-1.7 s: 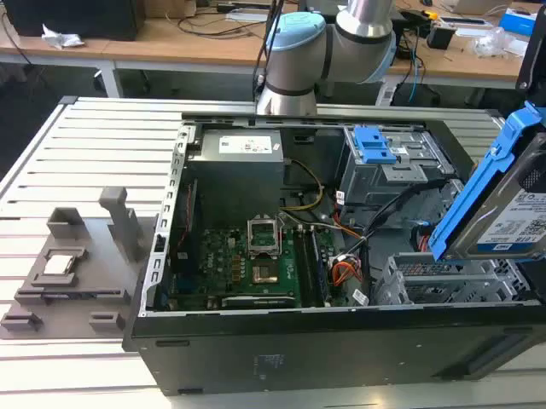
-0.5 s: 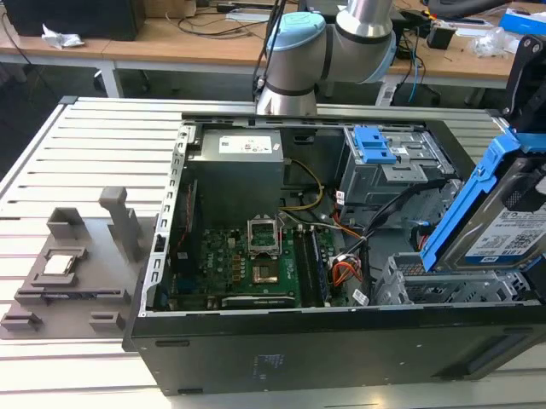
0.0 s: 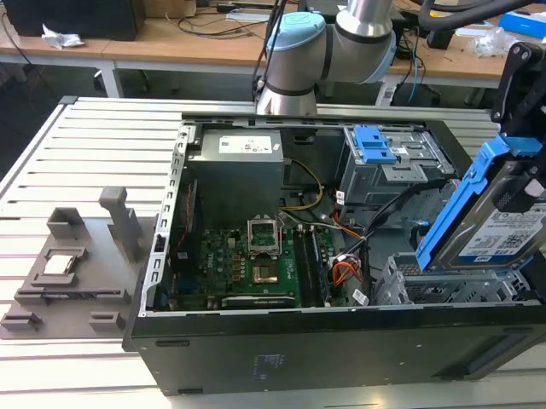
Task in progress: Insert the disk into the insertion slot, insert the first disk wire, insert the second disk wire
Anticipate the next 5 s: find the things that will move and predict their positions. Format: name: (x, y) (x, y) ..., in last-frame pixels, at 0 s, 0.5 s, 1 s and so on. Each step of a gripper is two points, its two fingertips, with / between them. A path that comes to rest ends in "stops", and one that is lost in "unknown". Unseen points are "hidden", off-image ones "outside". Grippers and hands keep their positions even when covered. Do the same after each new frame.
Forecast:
hard disk in blue caddy: (502, 209) (497, 204) (491, 206) (484, 211) (477, 216) (475, 219) (474, 217) (473, 215) (471, 219) (468, 223) (465, 227)
gripper: (498, 181)/(515, 203) (488, 174)/(504, 196) (482, 178)/(497, 199) (476, 184)/(491, 205) (471, 189)/(485, 210) (467, 193)/(480, 214) (464, 196)/(477, 217) (465, 192)/(478, 213) (463, 192)/(475, 212) (458, 198)/(470, 219) (455, 202)/(467, 222)

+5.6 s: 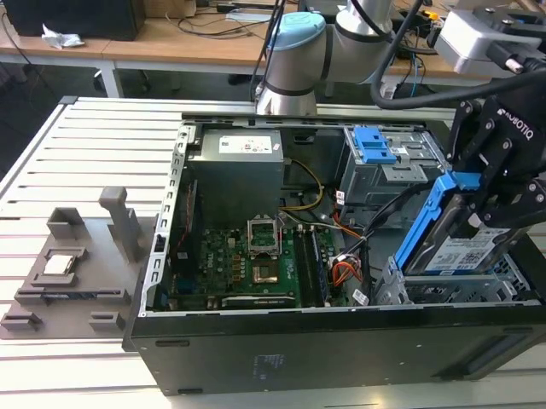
hard disk in blue caddy: (462, 232) (455, 244) (449, 256) (443, 268) (437, 280) stops
gripper: (452, 207)/(463, 228) (449, 211)/(461, 231) (448, 214)/(459, 234) (448, 214)/(459, 234) (446, 211)/(461, 237) (451, 220)/(455, 228) (453, 224)/(453, 224) (453, 224)/(453, 224) (463, 223)/(463, 224) (480, 222)/(481, 223) (491, 221)/(491, 221)

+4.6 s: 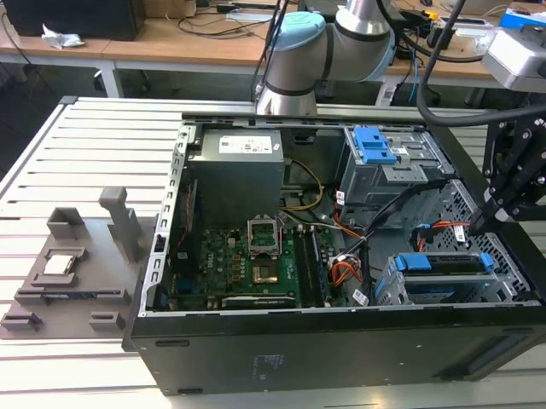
gripper: (483, 222)/(483, 222) (491, 221)/(492, 221) (491, 217)/(491, 218) (489, 209)/(490, 210) (491, 208)/(491, 208) (486, 210)/(486, 211) (484, 208)/(485, 209) (485, 208)/(485, 209) (481, 203)/(488, 214) (479, 200)/(491, 217) (477, 203)/(492, 220)

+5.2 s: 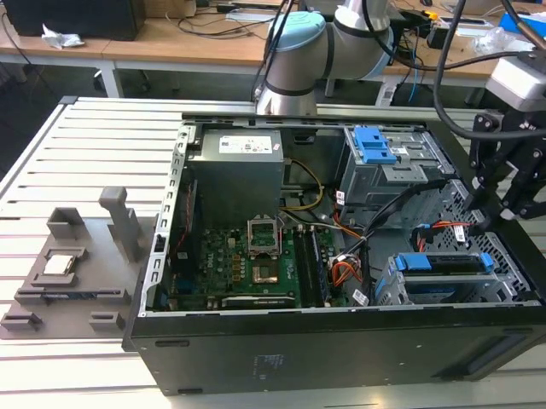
gripper: (476, 205)/(492, 221) (472, 212)/(488, 228) (473, 219)/(489, 235) (473, 220)/(489, 236) (476, 223)/(485, 233) (479, 226)/(483, 230) (478, 226)/(482, 230) (469, 227)/(473, 231) stops

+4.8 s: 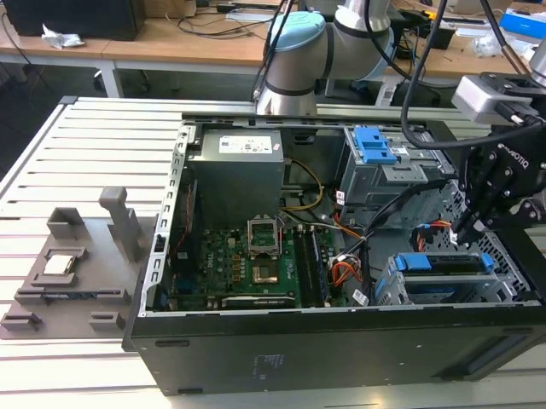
gripper: (466, 229)/(469, 233) (466, 228)/(469, 232) (457, 229)/(460, 233) (456, 234)/(458, 239) (458, 240)/(461, 245) (460, 241)/(463, 246) (460, 242)/(463, 247) stops

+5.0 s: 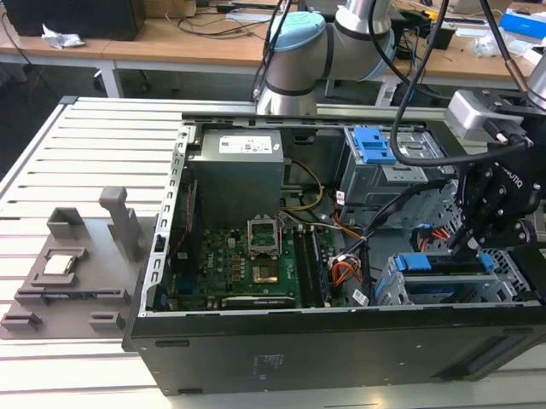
gripper: (463, 245)/(465, 249) (462, 246)/(465, 250) (461, 248)/(463, 252) (460, 245)/(465, 254) (468, 233)/(472, 239) (478, 220)/(478, 220) (480, 217)/(480, 218) (480, 217)/(480, 218) (480, 217)/(480, 218) (477, 213)/(483, 222) (468, 213)/(477, 227)

